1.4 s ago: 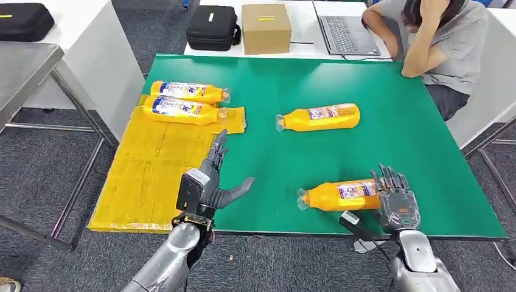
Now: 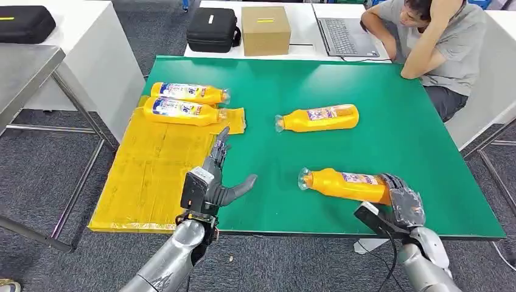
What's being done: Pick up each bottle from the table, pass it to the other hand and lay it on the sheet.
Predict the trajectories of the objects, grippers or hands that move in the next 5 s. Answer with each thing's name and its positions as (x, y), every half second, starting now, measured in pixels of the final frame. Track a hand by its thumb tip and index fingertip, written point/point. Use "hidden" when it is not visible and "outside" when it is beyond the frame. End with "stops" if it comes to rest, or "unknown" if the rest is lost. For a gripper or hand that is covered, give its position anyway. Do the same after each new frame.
orange detergent bottle: (353, 186) (346, 174) (338, 162) (327, 154) (307, 155) (291, 159) (296, 155) (299, 152) (297, 150) (269, 151) (265, 152)
left robot hand: (256, 176)/(226, 129) (268, 184)/(241, 138) (280, 191)/(256, 147) (286, 194)/(262, 150) (284, 184)/(254, 144) (290, 180)/(259, 144) (304, 184)/(271, 145) (307, 187)/(276, 145) (302, 190)/(277, 147) (302, 179)/(270, 139) (298, 173)/(266, 133)
right robot hand: (377, 206)/(379, 175) (363, 196)/(375, 166) (349, 186)/(370, 158) (334, 181)/(361, 152) (315, 183)/(340, 154) (300, 188)/(323, 157) (305, 186)/(328, 155) (309, 182)/(334, 151) (309, 178)/(335, 148) (285, 181)/(307, 148) (281, 184)/(300, 149)

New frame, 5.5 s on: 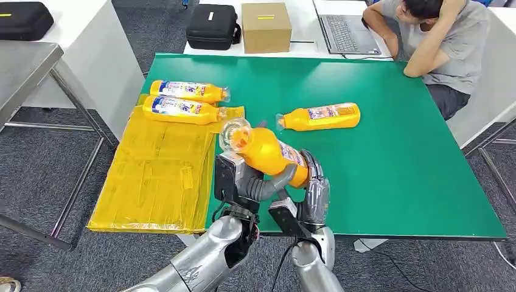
orange detergent bottle: (267, 154) (265, 152) (260, 151) (241, 149) (222, 148) (184, 153) (166, 161) (171, 164) (182, 166) (188, 169) (197, 166)
left robot hand: (293, 166)/(264, 123) (288, 161)/(261, 129) (281, 158)/(254, 128) (252, 162)/(240, 128) (223, 165)/(226, 127) (190, 170)/(197, 138) (175, 177)/(180, 146) (180, 180)/(186, 150) (190, 181)/(197, 154) (197, 183)/(203, 156) (207, 183)/(213, 153)
right robot hand: (281, 189)/(303, 151) (279, 186)/(315, 147) (286, 194)/(327, 165) (291, 198)/(332, 172) (295, 203)/(337, 179) (294, 205)/(336, 183) (293, 207)/(335, 184) (291, 207)/(333, 184) (289, 207)/(331, 183) stops

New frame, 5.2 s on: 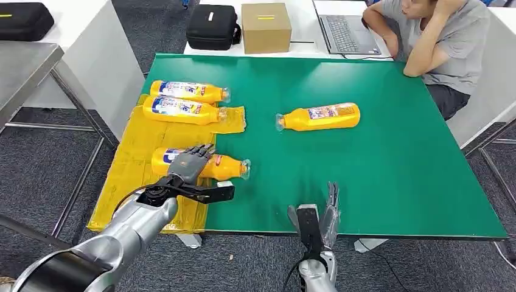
orange detergent bottle: (199, 165) (198, 169) (198, 169) (198, 169) (198, 169) (198, 169) (198, 169) (189, 170) (184, 128) stops
orange detergent bottle: (319, 118) (319, 118) (319, 118) (319, 118) (319, 118) (319, 118) (346, 182) (354, 197) stops
left robot hand: (211, 182)/(214, 150) (221, 187)/(223, 152) (235, 191)/(236, 151) (242, 192)/(239, 148) (238, 190)/(228, 142) (232, 184)/(212, 137) (230, 176)/(200, 128) (227, 174)/(188, 124) (234, 178)/(200, 124) stops
right robot hand: (290, 207)/(330, 182) (291, 206)/(331, 181) (293, 210)/(333, 186) (300, 208)/(343, 186) (317, 196)/(367, 180) (319, 190)/(372, 178) (302, 197)/(345, 174) (303, 194)/(348, 175) (301, 190)/(356, 156) (343, 194)/(388, 162) (356, 203)/(388, 166)
human hand on the left: (397, 45)/(395, 56) (397, 45)/(395, 56) (397, 45)/(395, 56) (399, 48)/(396, 58) (401, 54)/(398, 60) (411, 65)/(407, 73) (406, 74)/(401, 81) (261, 152)/(253, 149) (226, 148)/(206, 136) (387, 104)/(377, 114) (418, 63)/(414, 73)
human hand on the right: outside outside outside outside (408, 73)/(399, 78) (367, 84)/(372, 93) (371, 161)/(369, 173) (382, 142)/(370, 149) (383, 131)/(369, 138) (376, 122)/(367, 135) (425, 82)/(418, 92)

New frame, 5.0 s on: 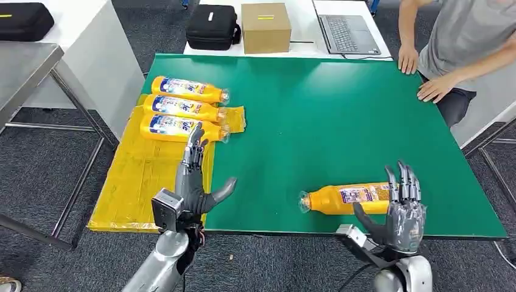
left robot hand: (235, 179)/(201, 123) (226, 169)/(189, 117) (224, 165)/(187, 114) (228, 165)/(193, 114) (231, 165)/(196, 115) (237, 167)/(201, 116) (239, 168)/(204, 116) (241, 166)/(207, 113) (243, 165)/(209, 111) (245, 165)/(212, 111) (247, 166)/(214, 113)
right robot hand: (356, 203)/(388, 166) (361, 198)/(384, 160) (362, 193)/(379, 154) (360, 190)/(375, 150) (359, 190)/(374, 151) (356, 193)/(373, 153) (353, 193)/(372, 153) (354, 188)/(375, 148) (356, 183)/(382, 143) (355, 197)/(378, 153) (355, 205)/(375, 158)
human hand on the left: (418, 63)/(414, 73) (409, 55)/(406, 63) (401, 49)/(398, 57) (396, 47)/(393, 56) stops
human hand on the right: (425, 82)/(418, 92) (408, 74)/(406, 84) outside outside outside outside outside outside outside outside outside

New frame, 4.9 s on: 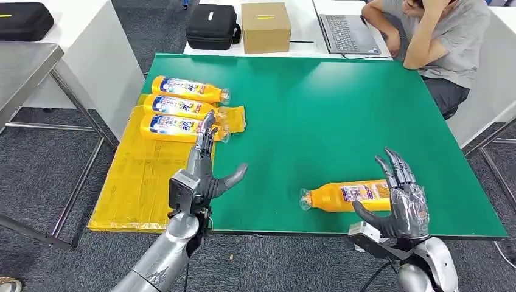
left robot hand: (246, 165)/(213, 112) (249, 169)/(219, 116) (256, 172)/(227, 120) (259, 174)/(233, 122) stops
right robot hand: (355, 202)/(377, 156) (358, 214)/(368, 164) (359, 227)/(363, 178) (356, 233)/(359, 188) (355, 226)/(357, 182) (355, 217)/(356, 169) (355, 214)/(354, 167) (355, 215)/(356, 170) (358, 219)/(360, 175) (365, 218)/(370, 176) (371, 216)/(376, 176)

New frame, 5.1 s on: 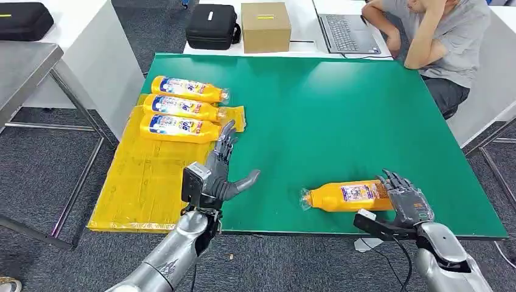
orange detergent bottle: (355, 196) (355, 196) (350, 190) (350, 190) (337, 172) (353, 165) (339, 160) (312, 148) (288, 138) (285, 140) (277, 142)
left robot hand: (259, 171)/(234, 121) (259, 170)/(233, 121) (260, 170)/(235, 119) (260, 170)/(235, 119) (255, 166)/(227, 119) (256, 165)/(227, 120) (266, 170)/(239, 131) (276, 176)/(249, 133) (283, 179)/(258, 136) (283, 177)/(256, 135) (283, 174)/(254, 132)
right robot hand: (372, 216)/(377, 177) (374, 214)/(377, 176) (373, 207)/(373, 174) (373, 206)/(372, 173) (361, 198)/(364, 166) (364, 197)/(381, 169) (343, 190)/(368, 161) (317, 181)/(343, 151) (296, 172)/(320, 140) (293, 174)/(316, 142) (287, 176)/(309, 145)

